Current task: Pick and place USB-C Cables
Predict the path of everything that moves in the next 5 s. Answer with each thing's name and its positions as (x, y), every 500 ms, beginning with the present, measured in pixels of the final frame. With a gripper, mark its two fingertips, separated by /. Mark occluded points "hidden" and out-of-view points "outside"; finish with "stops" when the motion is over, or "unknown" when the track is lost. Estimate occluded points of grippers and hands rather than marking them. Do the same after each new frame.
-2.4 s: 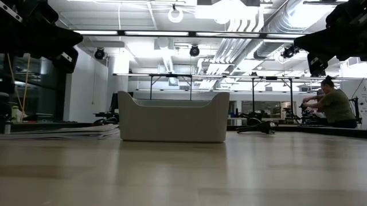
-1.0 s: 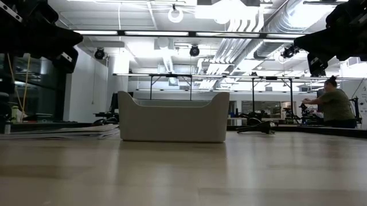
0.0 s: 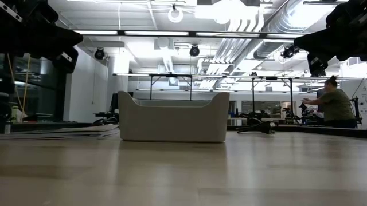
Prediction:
robot's right gripper: (294, 44)/(294, 44) (294, 44)/(294, 44) (294, 44)/(294, 44) (294, 44)/(294, 44) (294, 44)/(294, 44) (294, 44)/(294, 44) (290, 41)/(290, 41) (289, 17)/(289, 18) (267, 12)/(271, 19) (241, 48)/(247, 51) (237, 94)/(244, 95)

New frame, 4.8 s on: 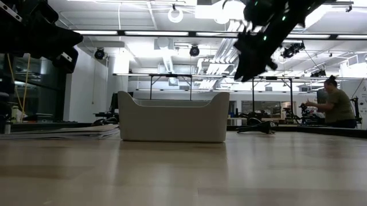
robot's right gripper: (236, 82)/(242, 84) (239, 100)/(247, 101) (241, 104)/(249, 104) (244, 105)/(251, 105) (245, 126)/(252, 126) (244, 130)/(251, 128) (244, 122)/(249, 119) (249, 133)/(254, 131) (249, 134)/(253, 132) (257, 134)/(260, 134) (259, 133)/(260, 133)

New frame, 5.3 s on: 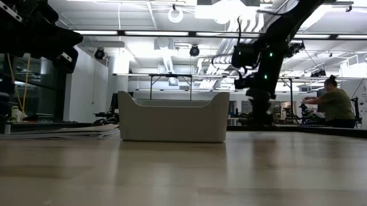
black bundled cable: (256, 120) (224, 79) hidden hidden hidden hidden hidden hidden hidden hidden hidden
robot's right gripper: (255, 122)/(255, 122) (224, 82)/(224, 82) (177, 64)/(177, 64) (174, 109)/(174, 109) (177, 122)/(177, 122) (176, 121)/(177, 121) (174, 116)/(177, 115) (225, 82)/(224, 84) (240, 38)/(240, 47) (242, 24)/(242, 36) (243, 25)/(242, 37)

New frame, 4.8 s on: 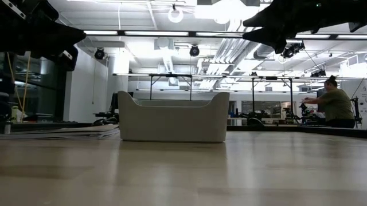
robot's left gripper: (84, 35)/(84, 35) (88, 17)/(88, 17) (107, 24)/(103, 13) (137, 47)/(138, 37) (138, 56)/(140, 48) (124, 82)/(132, 77) (90, 104)/(102, 106) (86, 115)/(100, 114) (93, 122)/(107, 120) (88, 130)/(102, 130) (99, 125)/(103, 125)

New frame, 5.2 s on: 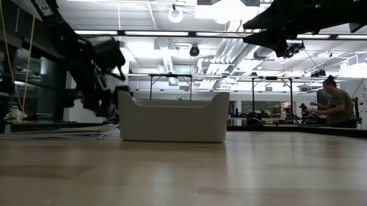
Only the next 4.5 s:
black coiled cable with red strap: (110, 111) (135, 57) (168, 19) (188, 1) hidden hidden hidden (189, 88) (183, 92) (173, 101)
robot's left gripper: (105, 112)/(107, 112) (137, 57)/(138, 56) (166, 11)/(167, 9) outside outside outside outside (185, 74)/(186, 74) (171, 102)/(171, 102) (167, 105)/(168, 106)

